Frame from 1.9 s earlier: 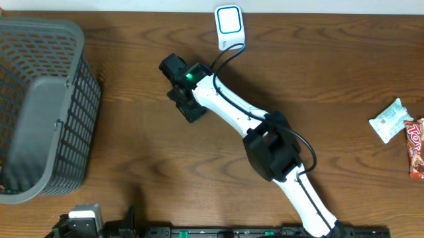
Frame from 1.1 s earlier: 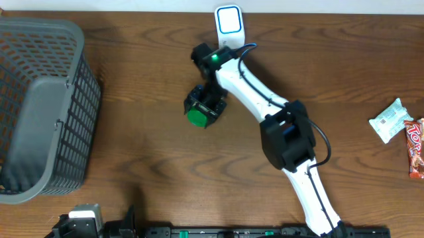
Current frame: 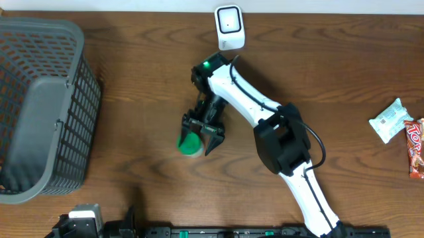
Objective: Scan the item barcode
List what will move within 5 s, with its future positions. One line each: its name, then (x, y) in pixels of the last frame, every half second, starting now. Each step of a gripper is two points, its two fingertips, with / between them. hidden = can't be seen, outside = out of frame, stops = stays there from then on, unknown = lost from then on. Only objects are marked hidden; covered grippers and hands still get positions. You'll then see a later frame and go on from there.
small white jar with green lid: (191, 145) (190, 147) (190, 147) (190, 147) (190, 147) (189, 149) (186, 152) (186, 153) (189, 149) (196, 129) (197, 129)
robot's right gripper: (181, 147)/(204, 155) (184, 149)/(210, 157) (184, 134)/(215, 138) (212, 104)/(214, 104) (207, 124)/(230, 122) (186, 134)/(218, 130) (171, 143)/(203, 138) (170, 160)/(197, 154) (186, 148)/(204, 139) (187, 141)/(211, 119) (181, 111)/(215, 117)

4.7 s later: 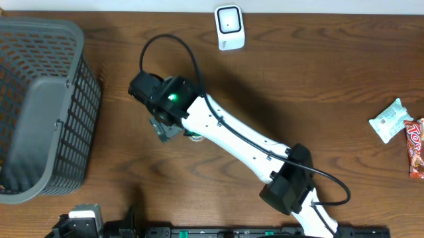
small white jar with green lid: (196, 129) (198, 129) (199, 129) (203, 131) (209, 135) stops
robot's right gripper: (167, 127)/(198, 111) (190, 103)/(220, 116) (187, 112)/(214, 127) (192, 122)/(211, 128) (194, 136)/(217, 118) (185, 109)/(219, 108) (194, 118)/(222, 133) (200, 131)/(216, 139) (198, 139)/(221, 128) (196, 127)/(228, 123) (194, 126)/(226, 131)

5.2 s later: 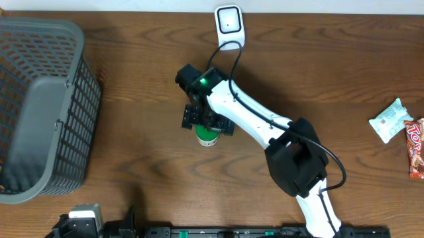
small white jar with green lid: (207, 133) (207, 133) (208, 132) (211, 128) (215, 124) (217, 125) (223, 125) (234, 120) (246, 114) stops
robot's right gripper: (192, 128)/(223, 134) (194, 133)/(223, 138) (197, 134)/(217, 138) (197, 136)/(218, 140) (208, 116)/(227, 126) (205, 125)/(225, 133) (211, 127)/(230, 129) (236, 127)/(257, 114) (219, 112)/(253, 110) (223, 105)/(253, 117) (233, 104)/(261, 117)

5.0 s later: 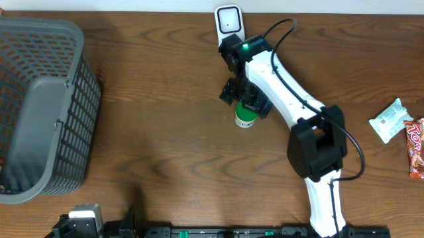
small white jar with green lid: (246, 114) (246, 114) (243, 113) (239, 116) (238, 121) (234, 114) (230, 63) hidden hidden hidden hidden
robot's right gripper: (233, 104)/(261, 117) (232, 111)/(259, 122) (232, 113)/(254, 121) (227, 115)/(246, 120) (225, 122)/(243, 131) (221, 116)/(236, 123) (217, 56)/(233, 54) (222, 5)/(242, 2) (224, 10)/(243, 6) (233, 19)/(251, 14) (318, 12)/(343, 9)

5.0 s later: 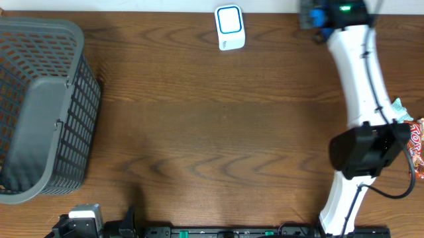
small white jar with green lid: hidden (392, 58) (381, 80) stops
robot's right gripper: (318, 12)/(343, 9) (388, 52)/(408, 62) (372, 70)/(392, 86) outside (384, 24)/(423, 37) (393, 81)/outside (391, 146)/outside (398, 136)/outside (336, 117)/(388, 107) (314, 130)/(359, 121) (299, 137)/(336, 128)

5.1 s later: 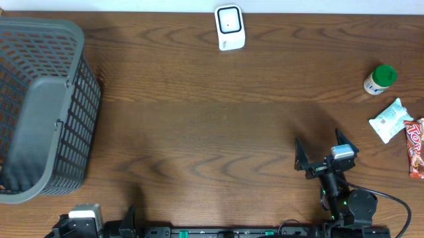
robot's right gripper: (299, 138)/(335, 129) (298, 139)/(334, 131) (301, 138)/(338, 131) (307, 136)/(342, 135) stops

